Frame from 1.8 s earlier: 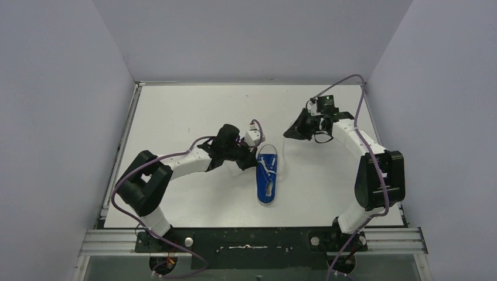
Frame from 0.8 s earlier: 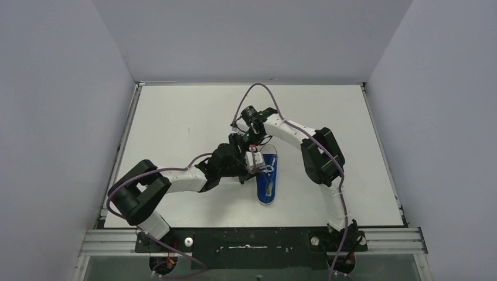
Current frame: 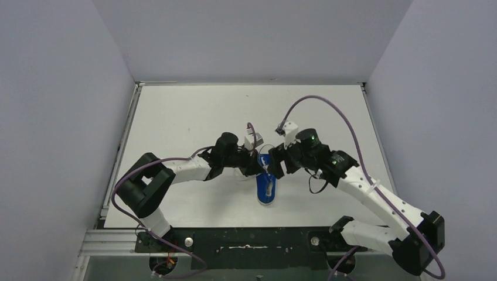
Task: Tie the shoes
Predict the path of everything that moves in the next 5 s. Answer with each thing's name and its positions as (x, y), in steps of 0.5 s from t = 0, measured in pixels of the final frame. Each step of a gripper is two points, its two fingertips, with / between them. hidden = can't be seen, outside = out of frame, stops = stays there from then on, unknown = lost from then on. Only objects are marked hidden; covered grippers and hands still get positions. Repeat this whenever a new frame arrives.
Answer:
robot's right gripper: (269, 168)/(285, 157) (249, 199)/(246, 180) (247, 186)/(241, 171) (242, 179)/(242, 178) (245, 182)/(246, 181) (296, 186)/(297, 187) (262, 181)/(271, 177) (257, 185)/(264, 180) (259, 185)/(264, 180) (261, 180)/(262, 179) (311, 194)/(312, 194)

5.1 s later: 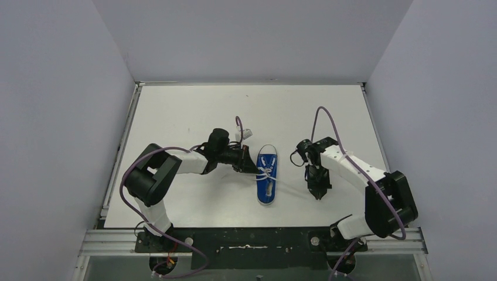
robot's left gripper: (259, 171)/(260, 172) (260, 172)/(260, 172) (261, 172)/(261, 172) (259, 174)/(260, 174) (255, 181)/(257, 182) (263, 162)/(268, 168) (267, 172)/(269, 175) stops
robot's right gripper: (318, 198)/(319, 198) (294, 174)/(304, 173) (274, 180)/(280, 179) (275, 181)/(276, 181) (276, 177)/(277, 177) (276, 178)/(277, 178) (274, 175)/(275, 175) (274, 177)/(279, 177) (269, 166)/(272, 165) (267, 168)/(270, 167) (267, 168)/(267, 167)

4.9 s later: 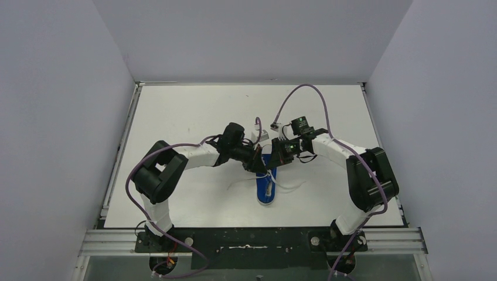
robot's right gripper: (267, 168)/(267, 167) (268, 167)/(269, 167) (269, 166)/(269, 166) (268, 166)/(269, 166) (265, 166)/(266, 166) (265, 164)/(266, 165) (262, 168)/(268, 169) (276, 163)/(280, 164) (274, 166)/(276, 167) stops

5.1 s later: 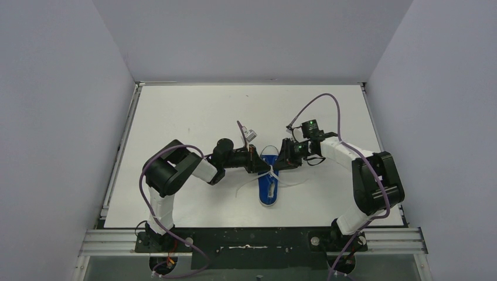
robot's left gripper: (272, 167)/(272, 168) (272, 167)/(272, 167) (272, 166)/(272, 167) (270, 168)/(271, 168) (264, 165)/(265, 167) (269, 161)/(271, 163) (267, 167)/(268, 167) (265, 172)/(266, 173) (258, 181)/(259, 181) stops
robot's right gripper: (272, 168)/(275, 169) (270, 167)/(273, 168) (268, 166)/(272, 168) (270, 168)/(271, 169) (271, 169)/(271, 169) (271, 169)/(271, 169) (278, 169)/(279, 170) (283, 165)/(285, 165) (297, 159)/(299, 159) (266, 163)/(275, 162) (257, 169)/(262, 167)

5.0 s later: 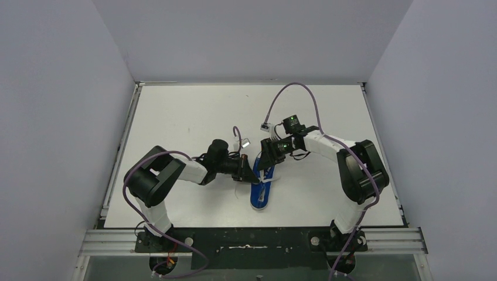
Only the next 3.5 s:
blue sneaker: (262, 179) (262, 179) (263, 180) (264, 180) (265, 179) (266, 177) (272, 178) (273, 179)
white shoelace: (262, 178) (262, 178) (263, 176) (264, 176) (266, 175) (266, 172) (272, 173) (271, 173)
robot's left gripper: (259, 181)/(260, 181) (260, 180)/(260, 180) (259, 179)/(260, 179) (257, 177)/(258, 177) (254, 181)/(254, 181) (254, 177)/(254, 177) (243, 185)/(246, 186) (204, 145)/(220, 151)
robot's right gripper: (257, 169)/(262, 167) (262, 169)/(263, 168) (279, 164)/(280, 164) (287, 167)/(288, 167) (286, 168)/(288, 168) (292, 162)/(293, 162) (298, 168)/(313, 168) (329, 138)/(360, 138)

